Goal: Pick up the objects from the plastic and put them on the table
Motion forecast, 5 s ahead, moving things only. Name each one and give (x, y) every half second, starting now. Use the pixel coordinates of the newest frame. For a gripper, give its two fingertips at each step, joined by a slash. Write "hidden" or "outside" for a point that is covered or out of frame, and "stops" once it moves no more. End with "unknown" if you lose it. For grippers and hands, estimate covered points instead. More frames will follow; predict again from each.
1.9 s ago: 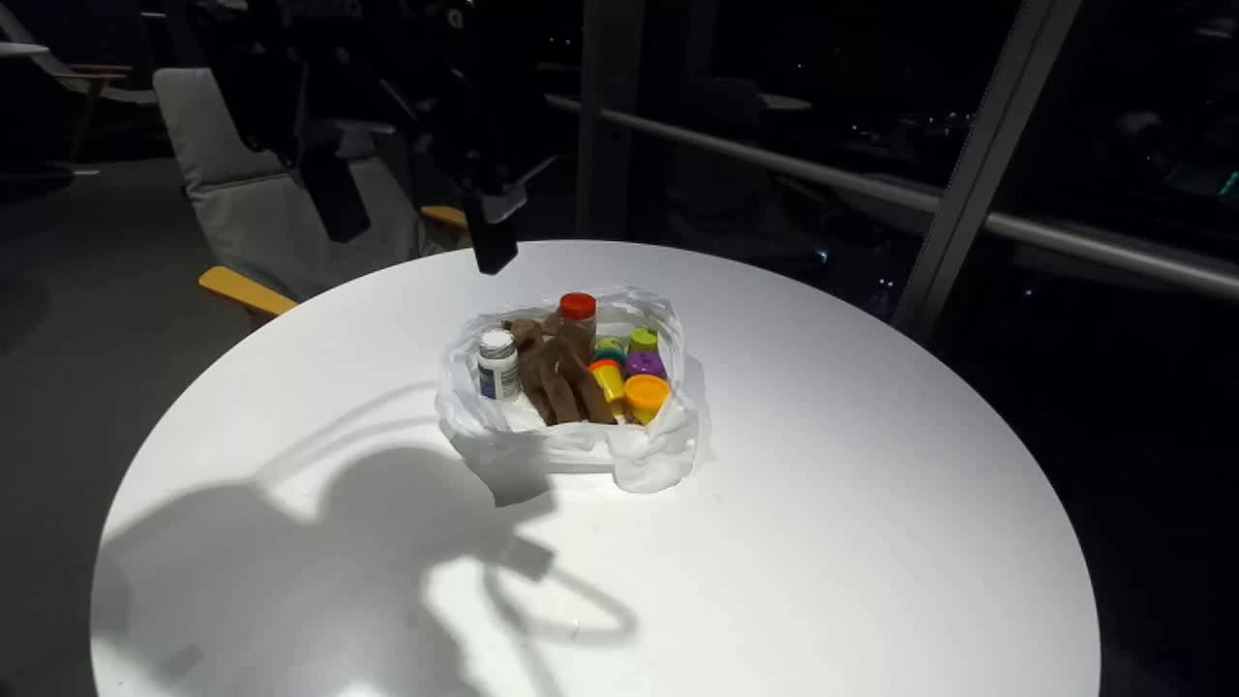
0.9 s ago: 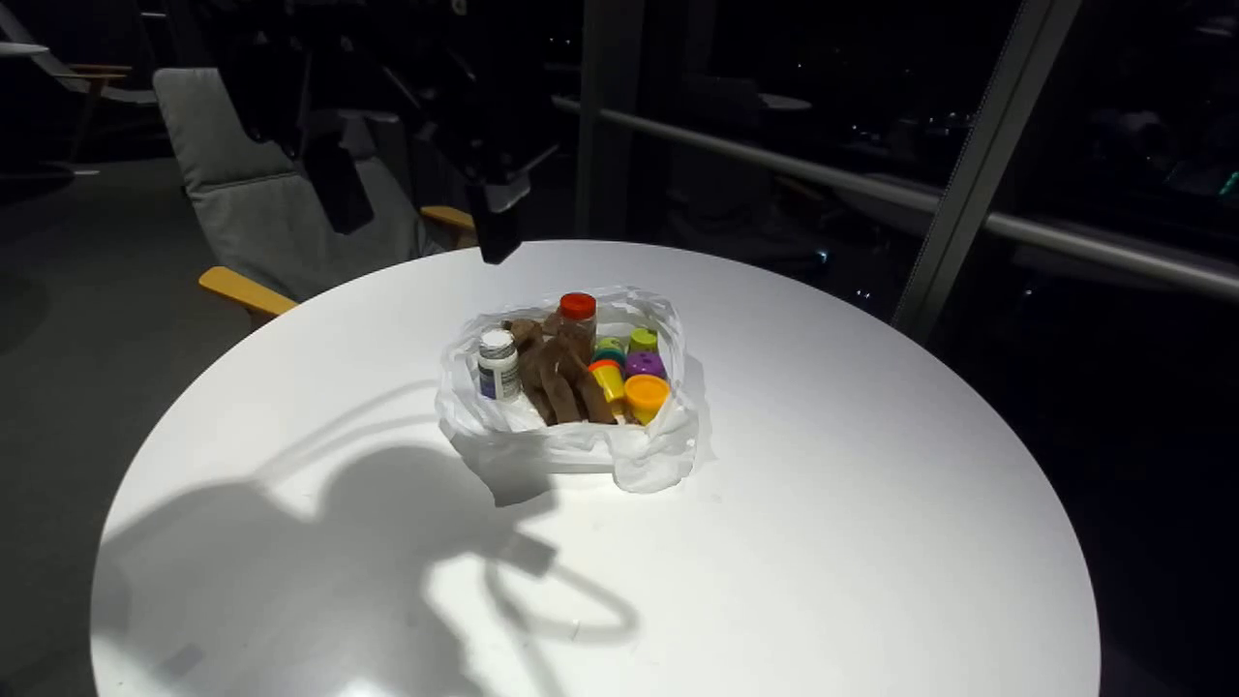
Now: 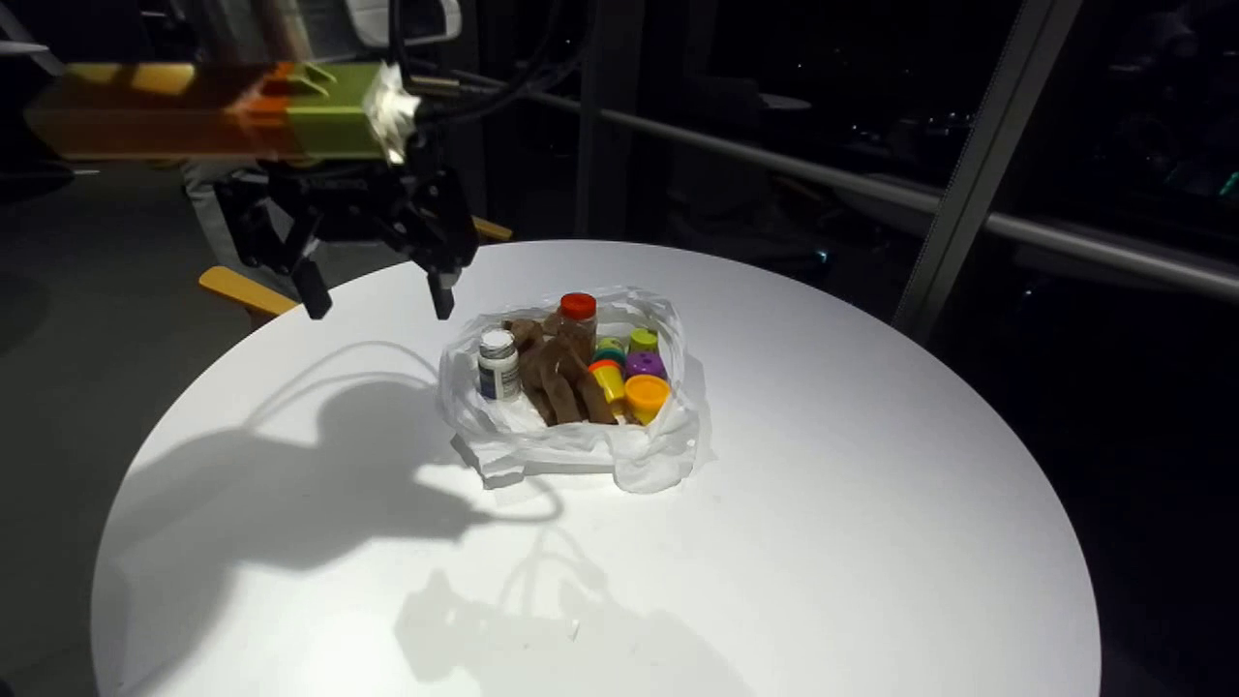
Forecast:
white pill bottle: (498, 366) (498, 366) (498, 366) (498, 366) (498, 366) (498, 366) (498, 366) (498, 366) (499, 368) (519, 332) (640, 387)
gripper: (443, 311)/(327, 312) (483, 345)/(389, 353) (495, 350)/(418, 339) (500, 343)/(438, 323) (518, 366)/(465, 345) (524, 350)/(489, 335) (537, 356)/(488, 336) (527, 366)/(481, 347) (511, 351)/(487, 341) (525, 316)/(500, 307) (663, 342)/(627, 331)

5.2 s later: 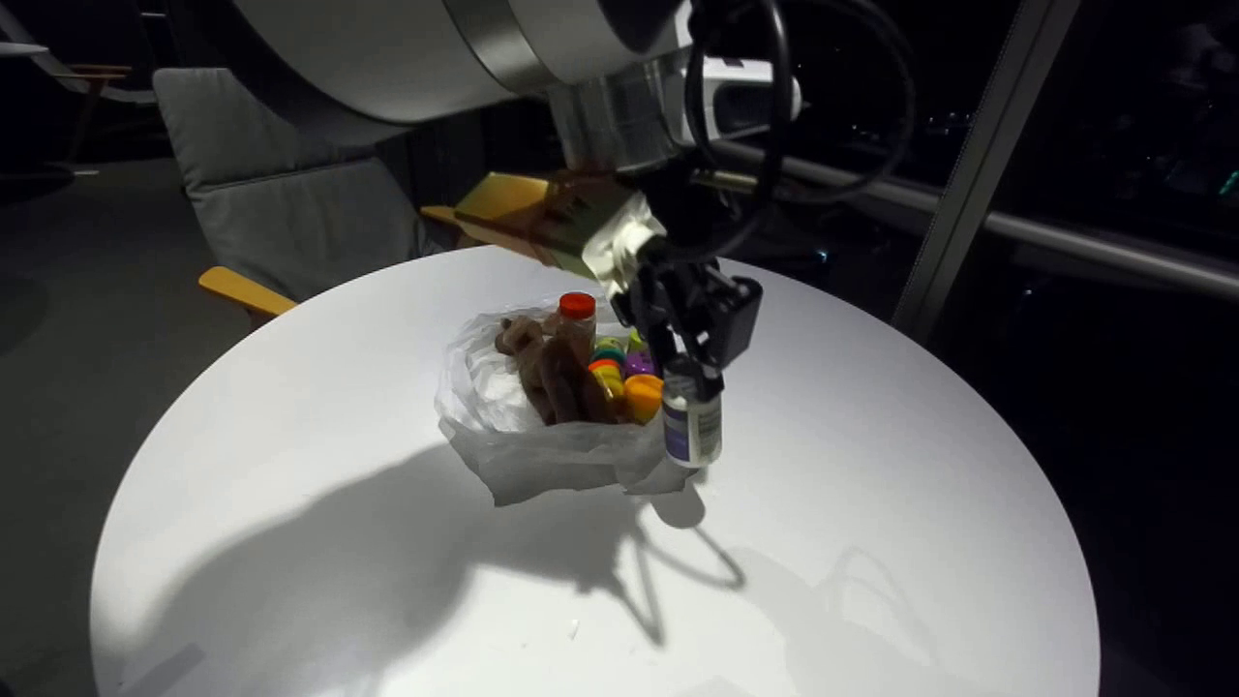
white pill bottle: (691, 412) (692, 474) (693, 527) stops
brown plush moose: (556, 372) (556, 372) (556, 372) (556, 372) (556, 372) (556, 372) (559, 374) (563, 377) (556, 365) (501, 263) (510, 248)
white plastic bag: (569, 393) (569, 393) (569, 393) (569, 393) (569, 393) (569, 393) (570, 393) (571, 393) (571, 391) (560, 355) (556, 347)
gripper: (710, 394)/(671, 376) (722, 492)/(687, 462) (739, 494)/(678, 444) (624, 343)/(550, 316) (496, 336)/(418, 328) (562, 326)/(488, 341) (586, 338)/(516, 358) (586, 356)/(540, 369) (561, 345)/(550, 348) (490, 237)/(481, 240) (486, 148)/(479, 156)

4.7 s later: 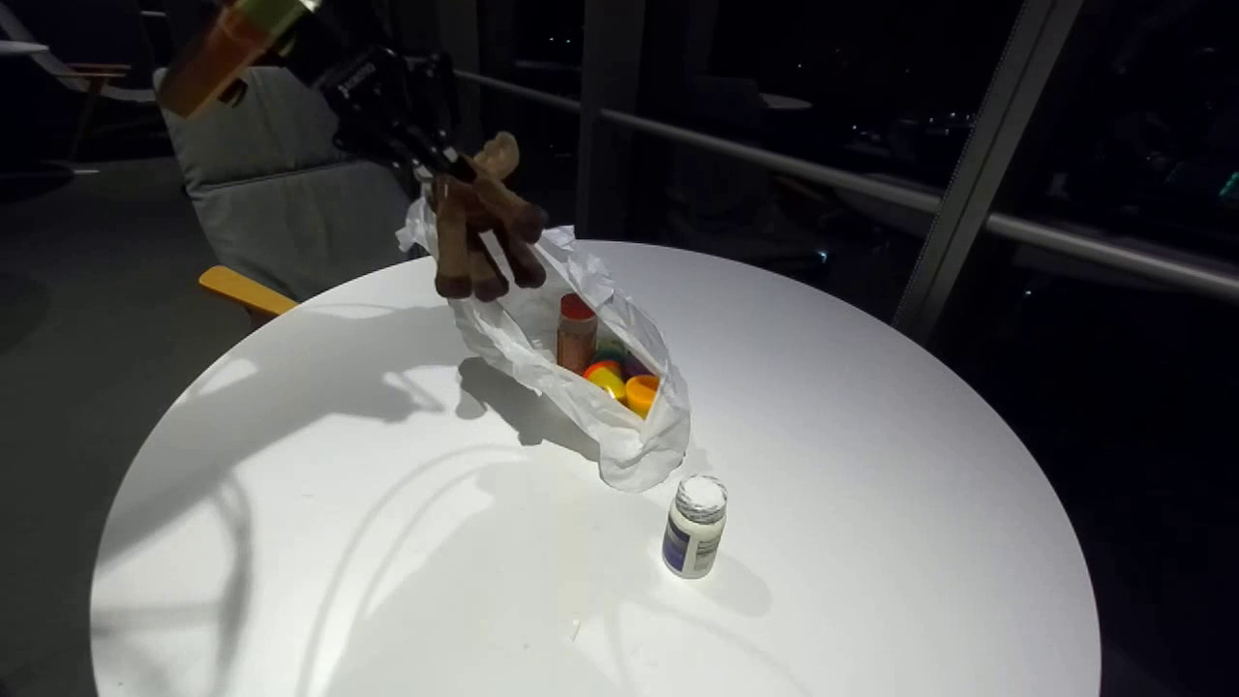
brown plush moose: (484, 215) (533, 276) (546, 355) (499, 484) (505, 564) (513, 584) stops
gripper: (470, 179)/(462, 184) (528, 177)/(521, 186) (544, 291)/(535, 299) (490, 416)/(477, 422) (505, 505)/(473, 514) (548, 395)/(459, 425) (519, 336)/(426, 348) (513, 341)/(443, 325) (550, 325)/(490, 308) (593, 312)/(535, 299) (606, 315)/(565, 306)

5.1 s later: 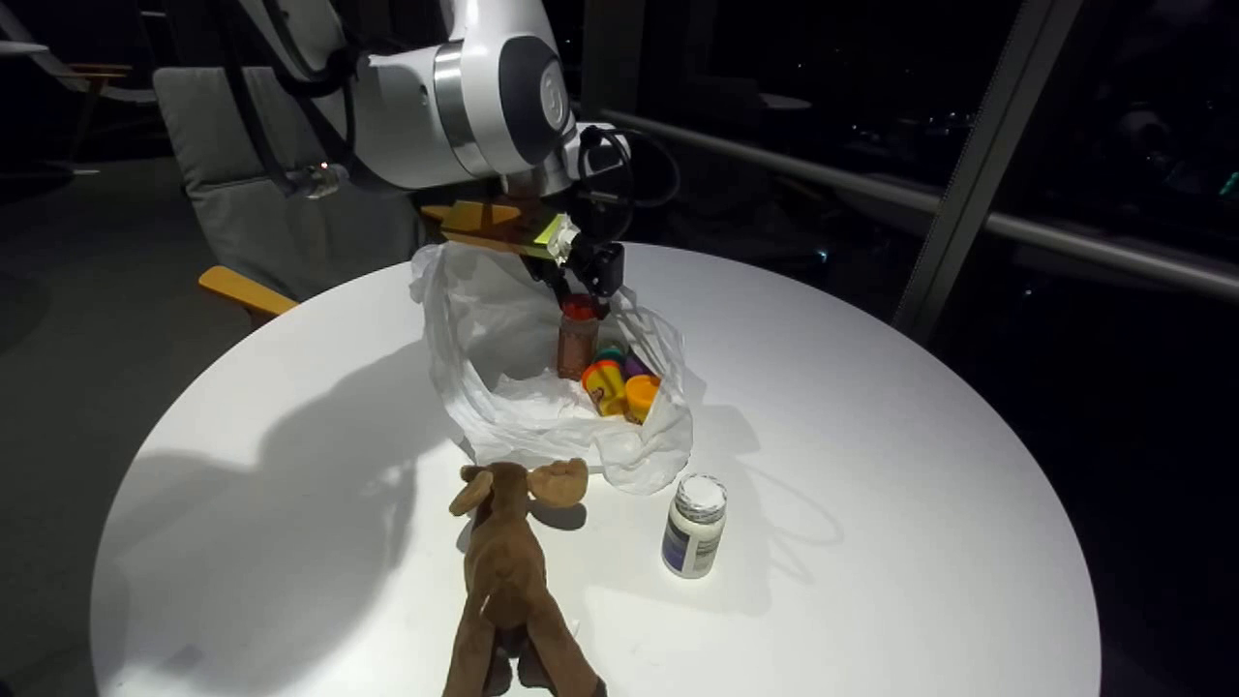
spice jar with red lid: (577, 335) (579, 335) (563, 335) (481, 334) (340, 364) (318, 375) (302, 384) stops
gripper: (604, 315)/(567, 307) (601, 313)/(571, 306) (591, 308)/(559, 303) (514, 288)/(478, 286) (356, 323)/(313, 319) (302, 350)/(254, 346) (335, 341)/(290, 341) (332, 359)/(290, 356) (336, 334)/(268, 331) (390, 284)/(315, 281) (490, 311)/(427, 297)

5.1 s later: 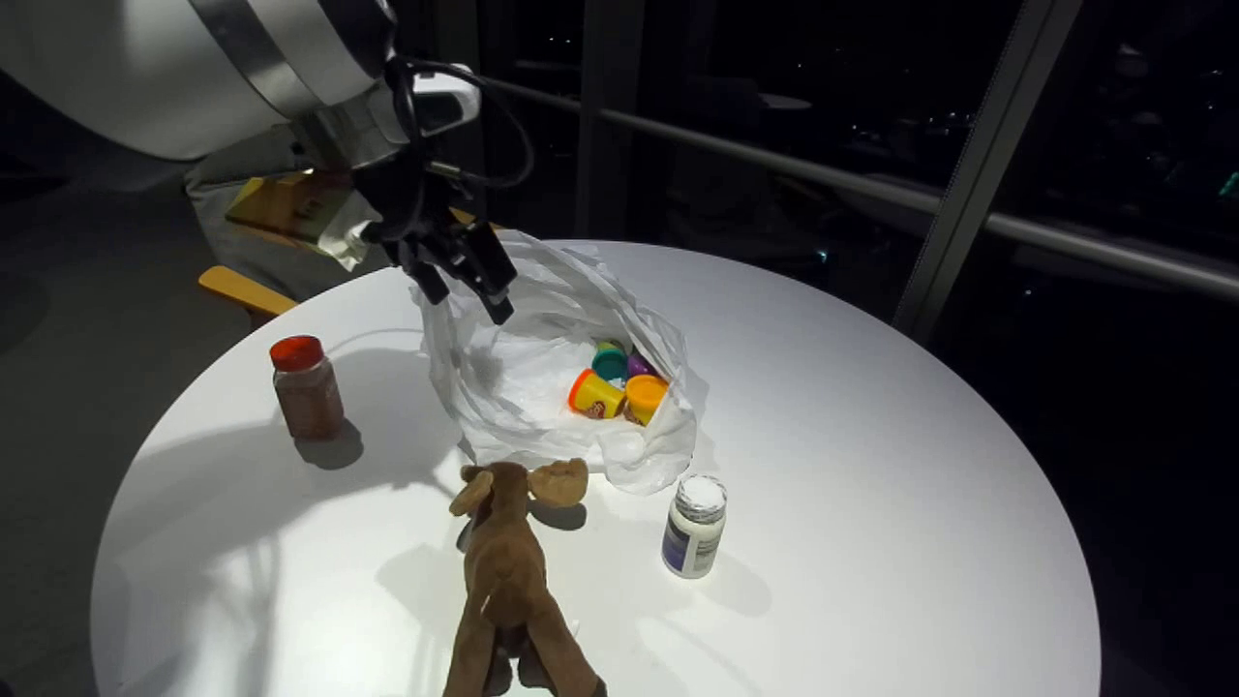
yellow tub with red-orange lid: (596, 397) (596, 397) (596, 397) (596, 397) (596, 397) (596, 397) (596, 397) (596, 397) (595, 396) (576, 396) (519, 415)
gripper: (501, 316)/(441, 299) (544, 367)/(504, 331) (541, 364)/(506, 327) (565, 394)/(557, 345) (569, 405)/(586, 354) (601, 412)/(624, 363) (598, 405)/(622, 358) (580, 422)/(604, 378) (588, 412)/(601, 387) (572, 416)/(585, 389) (509, 438)/(518, 405)

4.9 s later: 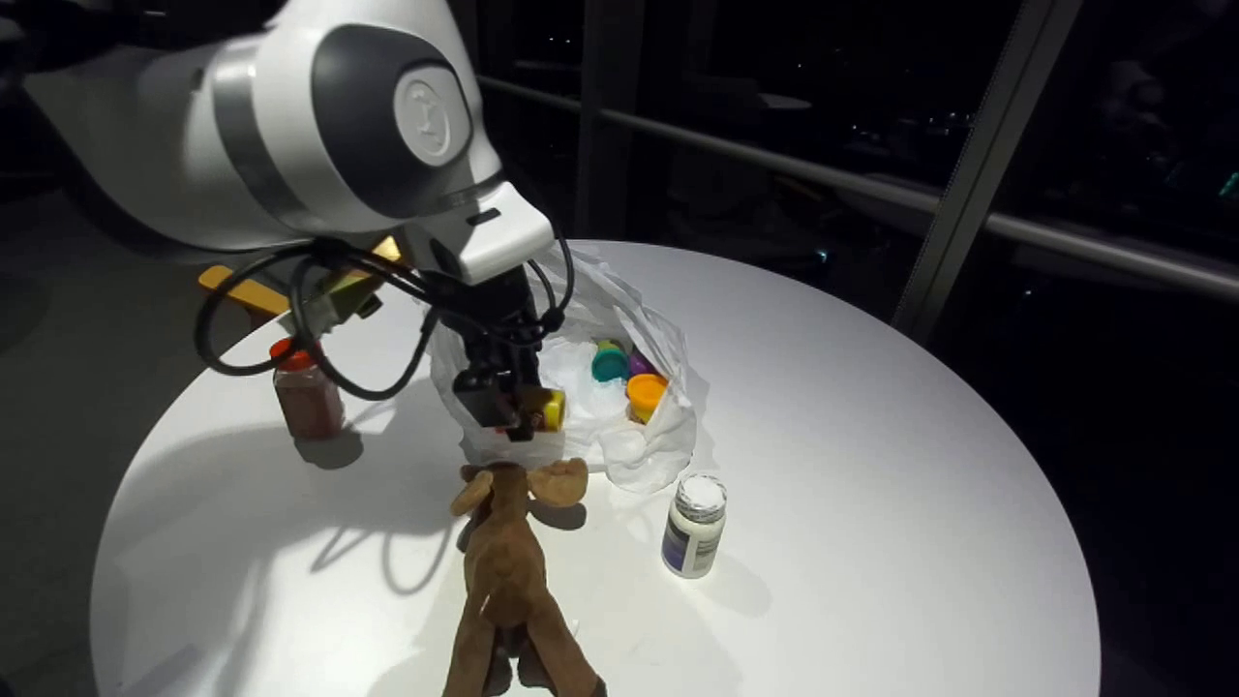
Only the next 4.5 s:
yellow tub with red-orange lid: (530, 409) (446, 454) (361, 500) (305, 536) (308, 552) stops
gripper: (523, 437)/(534, 405) (373, 471)/(377, 435) (295, 546)/(294, 509) (354, 520)/(343, 461) (470, 411)/(453, 352) (536, 365)/(524, 313) (569, 368)/(558, 325) (569, 383)/(563, 343) (561, 378)/(555, 340) (590, 384)/(589, 346)

